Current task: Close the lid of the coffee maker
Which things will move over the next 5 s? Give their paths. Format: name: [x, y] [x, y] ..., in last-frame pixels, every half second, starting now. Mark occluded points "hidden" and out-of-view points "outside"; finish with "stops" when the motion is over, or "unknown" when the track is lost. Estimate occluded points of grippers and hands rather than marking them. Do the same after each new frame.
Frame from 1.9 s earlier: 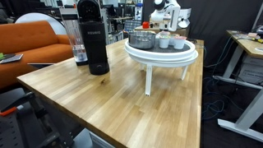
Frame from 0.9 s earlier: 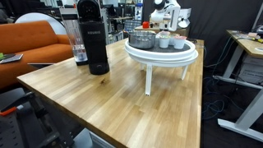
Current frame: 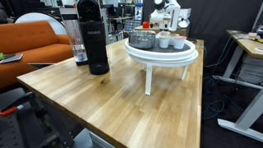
black coffee maker lid: [88, 8] [88, 8] [88, 8] [89, 9] [89, 9] [89, 9] [89, 10] [89, 11] [90, 18] stops

